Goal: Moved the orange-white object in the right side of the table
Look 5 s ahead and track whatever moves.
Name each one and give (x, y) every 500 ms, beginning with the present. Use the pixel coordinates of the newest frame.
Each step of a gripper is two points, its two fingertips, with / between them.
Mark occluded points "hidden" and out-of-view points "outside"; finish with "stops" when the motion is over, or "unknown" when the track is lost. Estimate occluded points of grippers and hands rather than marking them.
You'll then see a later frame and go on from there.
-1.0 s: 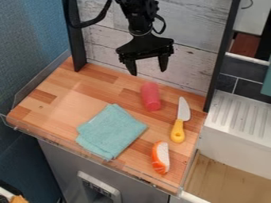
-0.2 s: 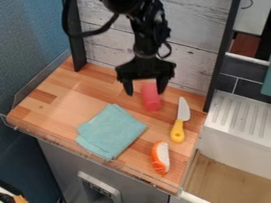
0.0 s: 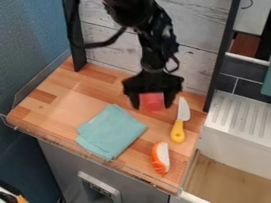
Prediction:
orange and white toy sushi: (160, 157) (161, 158) (163, 159) (167, 159) (162, 153) (139, 121) (116, 89) (103, 77) (95, 78) (96, 79) (96, 80)
black robot gripper: (136, 109)/(167, 108) (149, 131)/(181, 131) (152, 153)/(184, 154) (154, 160)/(178, 162) (150, 153)/(173, 155) (128, 124)/(149, 123) (105, 94)/(126, 91) (93, 82)/(111, 78) (86, 82)/(103, 78) (85, 83)/(105, 78) (83, 84)/(106, 79)

